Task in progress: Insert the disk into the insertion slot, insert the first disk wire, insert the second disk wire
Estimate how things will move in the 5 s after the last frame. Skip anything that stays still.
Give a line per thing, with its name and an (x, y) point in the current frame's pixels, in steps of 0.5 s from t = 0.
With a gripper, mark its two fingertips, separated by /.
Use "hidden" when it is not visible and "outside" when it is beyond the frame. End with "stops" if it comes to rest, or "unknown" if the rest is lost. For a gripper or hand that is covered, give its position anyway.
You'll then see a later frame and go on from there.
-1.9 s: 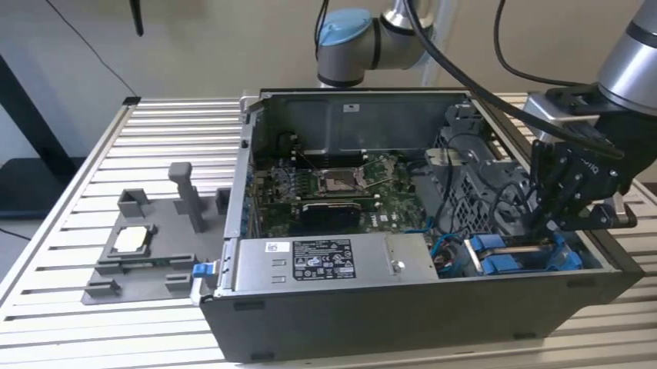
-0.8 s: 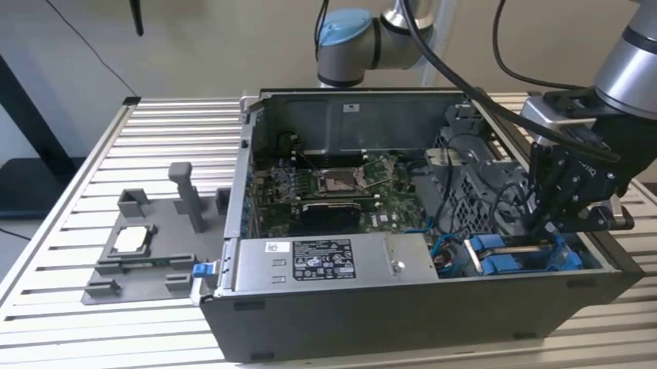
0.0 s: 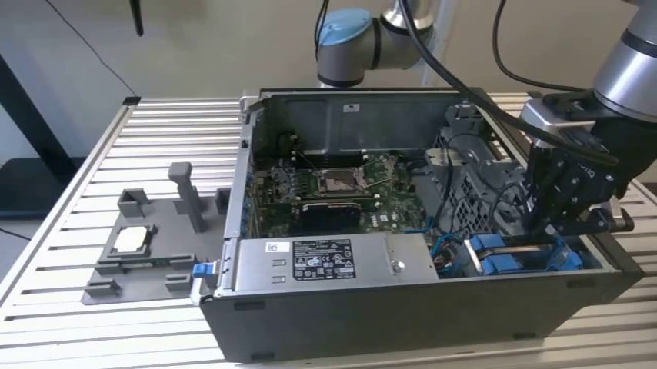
gripper: (537, 230)/(542, 237) (538, 225)/(546, 236) (543, 219)/(551, 230) (549, 211)/(557, 222) (553, 204)/(561, 215) (551, 199)/(559, 210) (546, 192)/(554, 203) (542, 186)/(550, 197) (546, 186)/(554, 196) (552, 185)/(560, 195) (557, 185)/(565, 195)

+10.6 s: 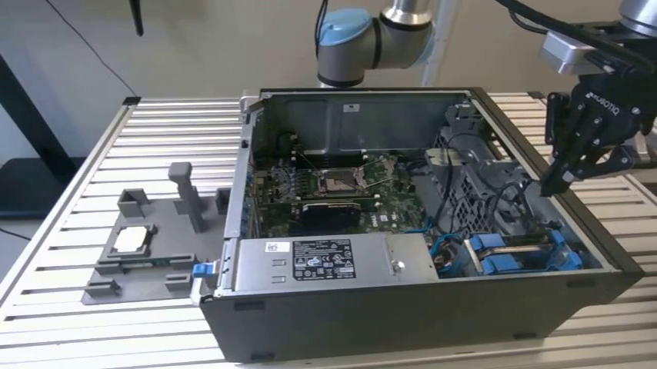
black disk cable with connector: (531, 189) (526, 188) (522, 188) (517, 188) (514, 189) (512, 191) (510, 192) (507, 194) stops
gripper: (556, 186)/(559, 189) (550, 185)/(553, 189) (547, 183)/(550, 187) (541, 183)/(544, 187) (534, 183)/(537, 187) (526, 183)/(529, 187) (522, 185)/(525, 189) (524, 190)/(527, 194) (526, 196)/(529, 200) stops

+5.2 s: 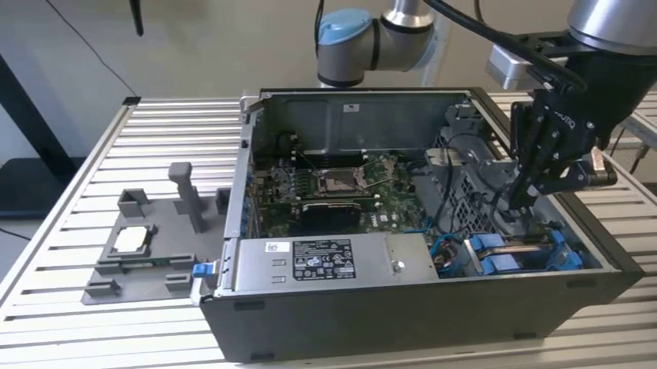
gripper: (525, 198)/(528, 202) (525, 201)/(528, 205) (526, 206)/(529, 210) (528, 210)/(531, 214) (530, 212)/(533, 216) (531, 214)/(534, 218) (531, 216)/(534, 220) (532, 218)/(534, 223) (531, 221)/(534, 225) stops

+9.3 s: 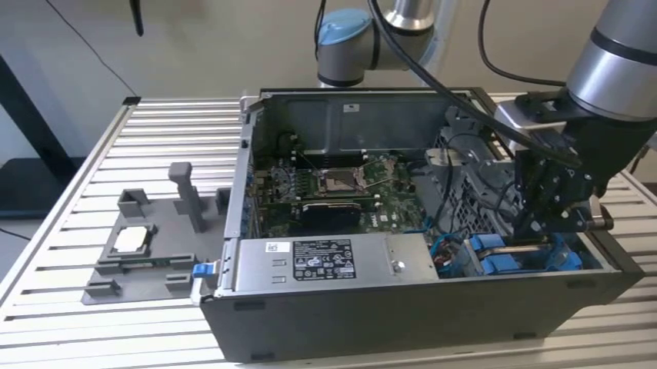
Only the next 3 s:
gripper: (526, 232)/(529, 237) (525, 230)/(530, 239) (532, 219)/(538, 229) (536, 214)/(542, 223) (541, 207)/(547, 217) (544, 202)/(551, 212) (544, 202)/(551, 211)

